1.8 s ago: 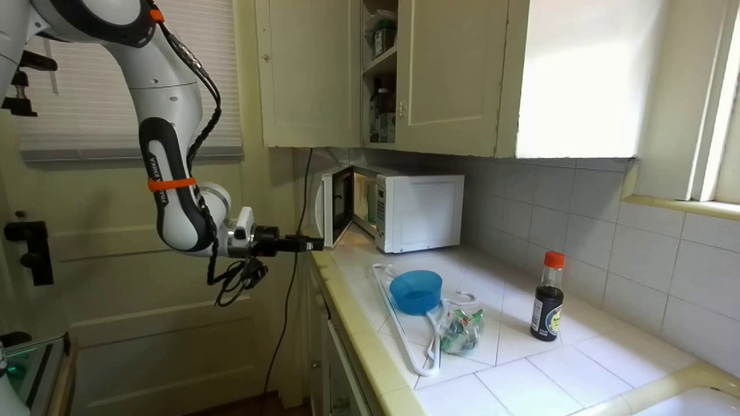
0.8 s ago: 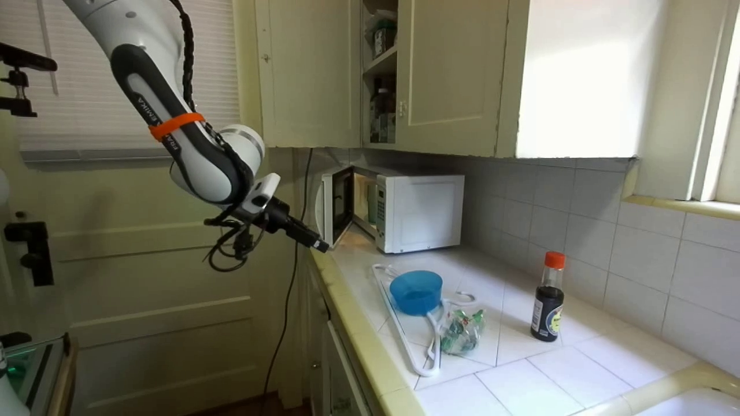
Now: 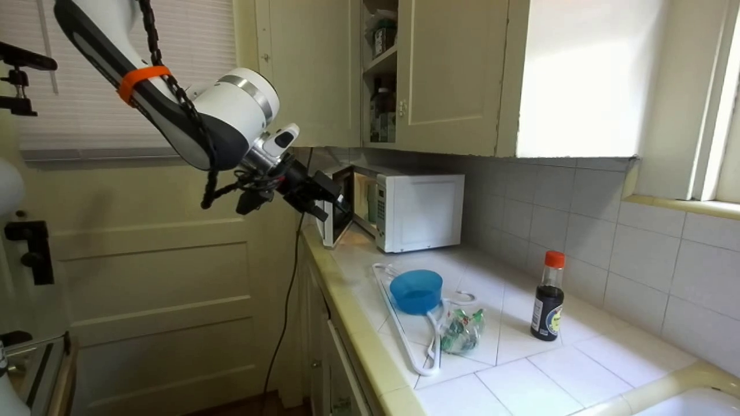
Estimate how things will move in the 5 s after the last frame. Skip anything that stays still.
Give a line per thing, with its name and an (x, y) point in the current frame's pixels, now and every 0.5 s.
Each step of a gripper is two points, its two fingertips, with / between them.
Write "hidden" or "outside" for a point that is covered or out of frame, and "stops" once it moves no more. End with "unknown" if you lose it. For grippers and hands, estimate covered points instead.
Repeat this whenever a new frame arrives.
gripper: (346, 211)/(326, 220) (349, 188)/(330, 199) (346, 158)/(322, 167) (344, 176)/(315, 182) (347, 177)/(319, 185) (339, 182)/(313, 190) (312, 178)/(284, 180) (283, 173)/(256, 173) (304, 145)/(277, 150) (341, 144)/(315, 155) (362, 171)/(336, 181)

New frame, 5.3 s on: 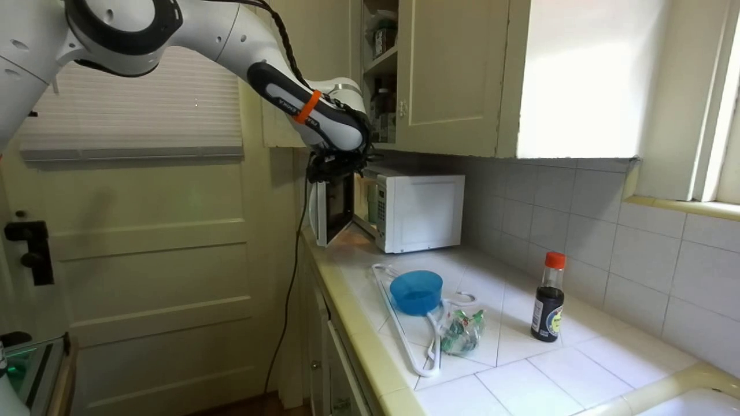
microwave door: (333, 206) (333, 206) (325, 204) (318, 203) stops
gripper: (361, 177)/(335, 186) (358, 178)/(333, 186) (336, 179)/(311, 183) (319, 181)/(293, 183) (308, 186)/(283, 188) (325, 188)/(300, 191) (350, 197)/(325, 201) (354, 197)/(328, 202) (360, 194)/(338, 194) (352, 217)/(331, 213) (343, 238)/(322, 233)

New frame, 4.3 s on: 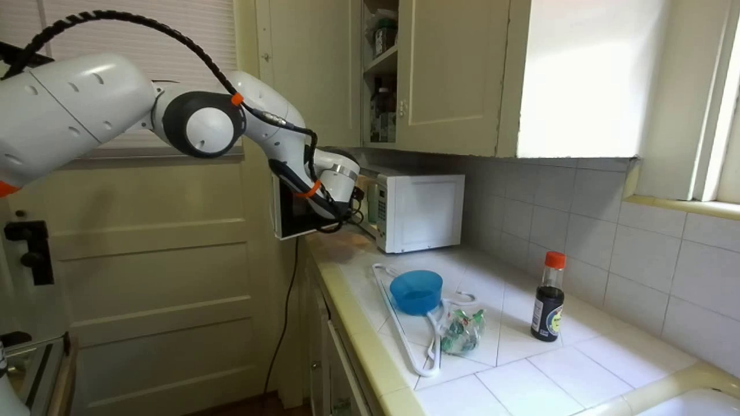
gripper: (360, 201)/(339, 199) (343, 235)/(322, 231) (347, 234)/(327, 230) (360, 232)/(342, 228) (373, 232)/(357, 229) (374, 232)/(359, 231) (370, 230)/(357, 231) (362, 230)/(351, 229) (365, 228)/(356, 225) (370, 221)/(361, 217) (376, 212)/(367, 209)

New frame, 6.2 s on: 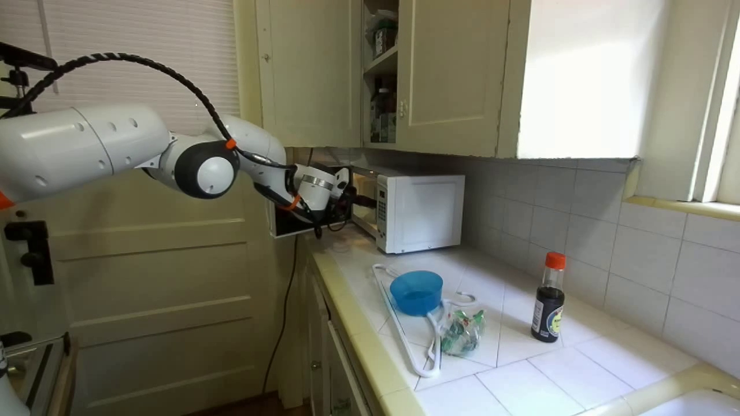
gripper: (384, 208)/(374, 207) (385, 210)/(375, 210) (384, 215)/(379, 215) (372, 219)/(369, 219) (370, 217)/(360, 215) (365, 215)/(353, 212) (367, 212)/(358, 207) (374, 212)/(366, 206) (385, 208)/(376, 204) stops

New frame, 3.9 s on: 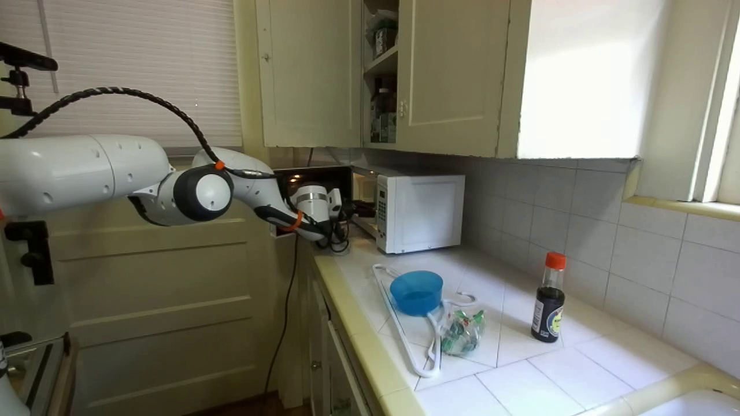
gripper: (383, 210)/(374, 205) (385, 206)/(374, 204) (387, 209)/(375, 207) (389, 210)/(377, 208) (386, 213)/(382, 212) (375, 219)/(375, 219) (381, 214)/(374, 214) (367, 220)/(354, 216) (357, 218)/(341, 212) (363, 219)/(347, 213) (367, 218)/(351, 214)

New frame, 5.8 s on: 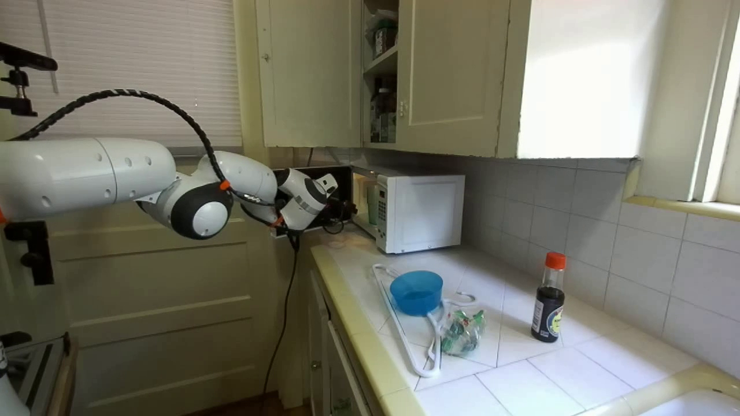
gripper: (356, 212)/(340, 212) (362, 205)/(348, 206) (359, 212)/(347, 212) (362, 213)/(352, 210) (367, 213)/(358, 208) (370, 212)/(362, 206) (376, 214)/(370, 206) (384, 208)/(375, 203) (382, 204)/(371, 201) (382, 205)/(373, 203) (376, 203)/(366, 202)

